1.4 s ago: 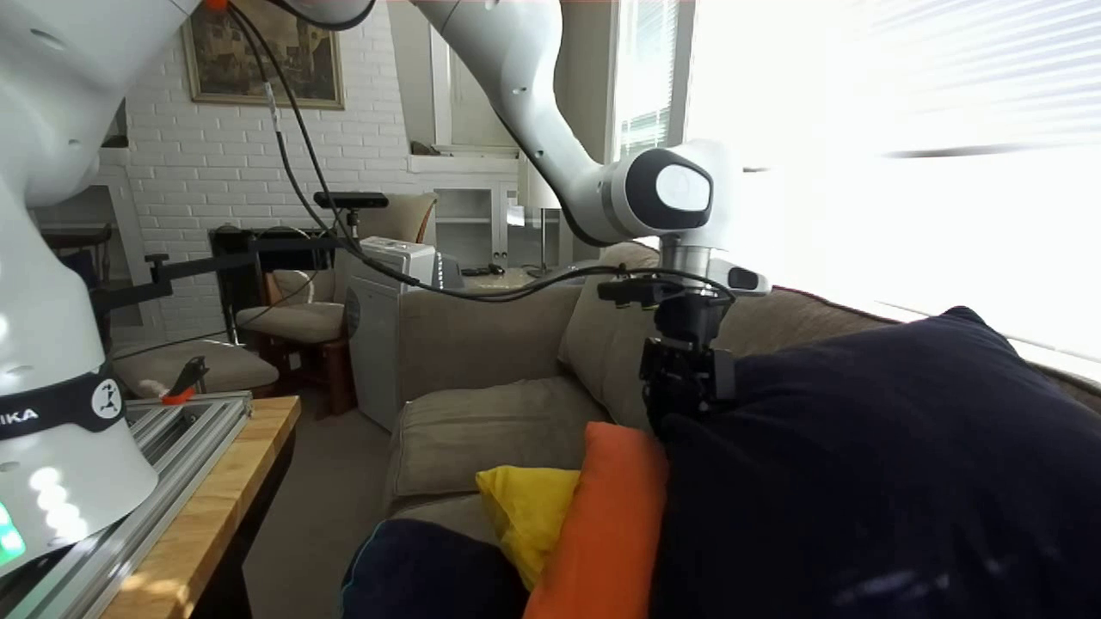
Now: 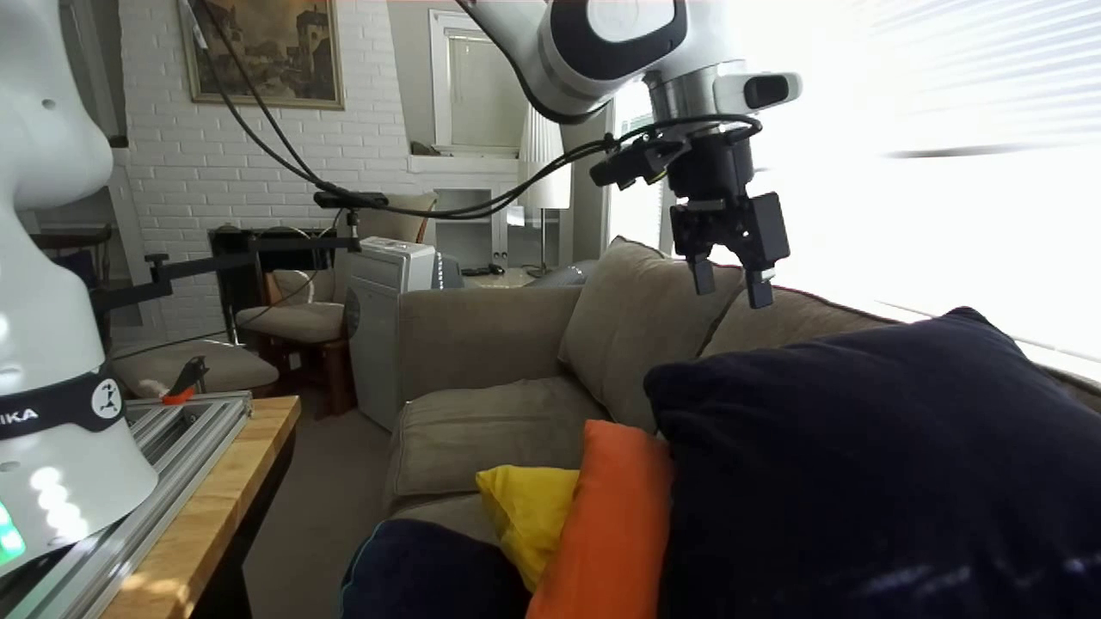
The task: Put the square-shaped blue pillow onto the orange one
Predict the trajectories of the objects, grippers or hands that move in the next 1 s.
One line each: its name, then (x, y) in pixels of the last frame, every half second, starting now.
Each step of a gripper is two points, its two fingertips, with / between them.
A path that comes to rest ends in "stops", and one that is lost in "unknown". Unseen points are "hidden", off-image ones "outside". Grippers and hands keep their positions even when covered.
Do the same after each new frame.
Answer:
gripper: (761, 305)/(709, 294) (720, 342)/(675, 313) (718, 342)/(673, 313)

